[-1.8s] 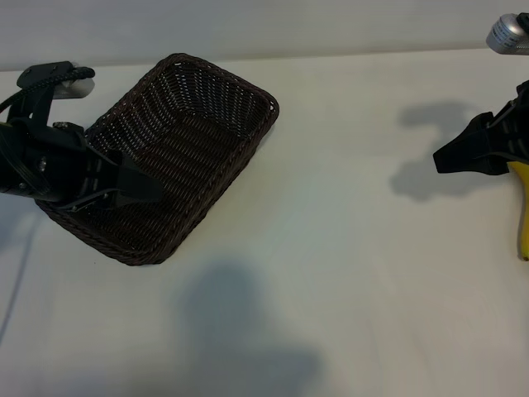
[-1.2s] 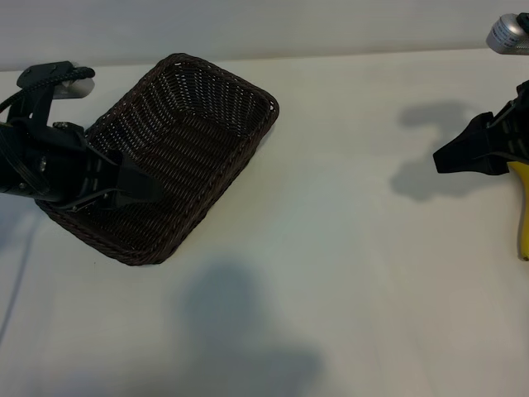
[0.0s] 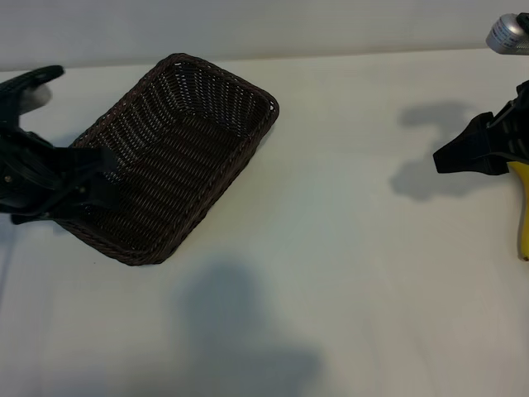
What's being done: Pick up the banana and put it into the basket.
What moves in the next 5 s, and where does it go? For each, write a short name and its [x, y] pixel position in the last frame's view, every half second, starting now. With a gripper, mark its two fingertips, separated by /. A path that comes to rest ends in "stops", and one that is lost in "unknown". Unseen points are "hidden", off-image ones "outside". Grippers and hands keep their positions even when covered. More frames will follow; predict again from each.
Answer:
dark brown wicker basket: [163, 159] [163, 159] [163, 159] [163, 159] [163, 159] [163, 159] [163, 159] [163, 159] [165, 156] [187, 156] [208, 147]
robot's left gripper: [78, 209]/[115, 198] [55, 227]/[92, 202] [43, 245]/[80, 216] [47, 238]/[80, 205] [47, 240]/[77, 204] [54, 246]/[84, 213] [71, 246]/[99, 215] [79, 245]/[100, 222] [86, 236]/[95, 225] [103, 230]/[111, 221] [98, 181]/[108, 174]

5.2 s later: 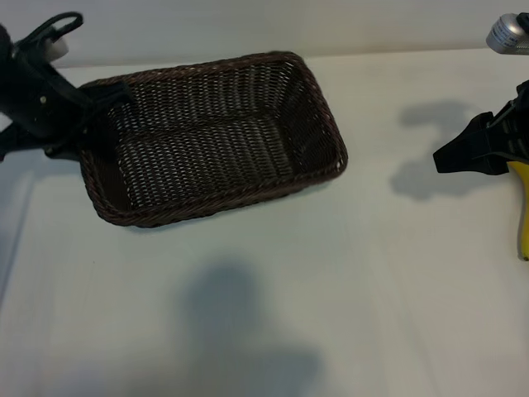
dark brown wicker basket: [215, 139] [237, 152] [266, 169] [279, 166] [283, 166] stops
robot's left gripper: [99, 156]/[109, 152] [129, 154]/[139, 152] [165, 170]/[174, 168] [179, 168]/[188, 166] [181, 168]/[192, 165] [164, 179]/[198, 171] [146, 150]/[182, 143] [61, 97]/[104, 99] outside/[23, 93] outside/[26, 81] outside

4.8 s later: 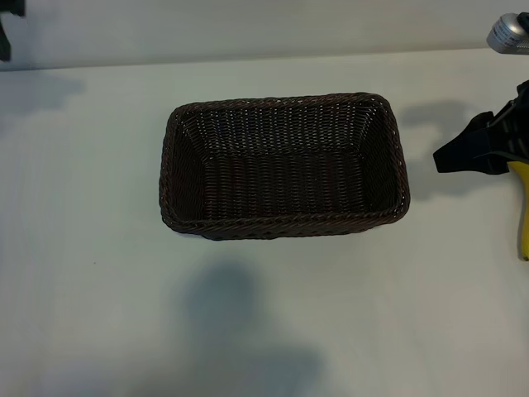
yellow banana: [525, 190] [525, 190] [525, 190] [525, 190] [525, 190] [525, 190] [525, 190] [525, 190] [525, 190] [526, 184] [513, 185]
robot's right gripper: [443, 162]/[474, 156] [443, 162]/[474, 156] [443, 162]/[474, 156] [443, 162]/[474, 156] [443, 162]/[474, 156] [446, 148]/[480, 145] [517, 141]/outside outside [527, 179]/outside [520, 195]/outside [516, 207]/outside

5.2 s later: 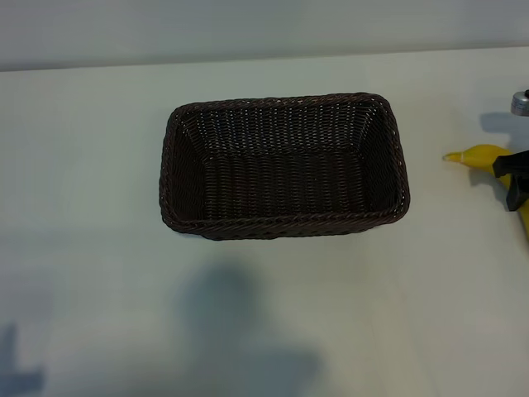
yellow banana: [508, 185] [517, 152] [527, 119] [481, 100] [351, 112] [290, 133] [282, 148] [282, 148] [286, 164] stops
robot's right gripper: [516, 207]/outside [522, 208]/outside outside [498, 121]/[527, 120] [360, 127]/[384, 114] [305, 141]/[319, 118] [296, 162]/[309, 140] [296, 162]/[308, 140] [295, 168]/[316, 136] [316, 149]/[342, 121] [428, 84]/[464, 70]

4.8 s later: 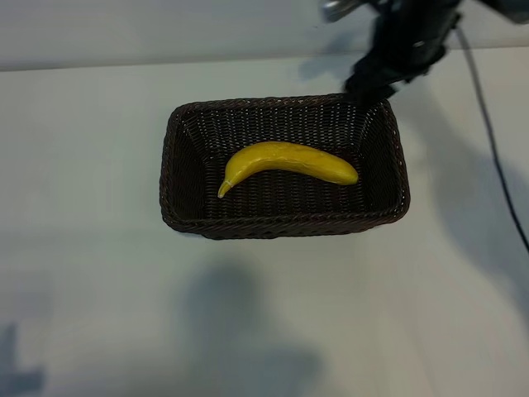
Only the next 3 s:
robot's right gripper: [374, 102]/[405, 80] [505, 82]/outside [527, 84]/outside outside outside outside outside

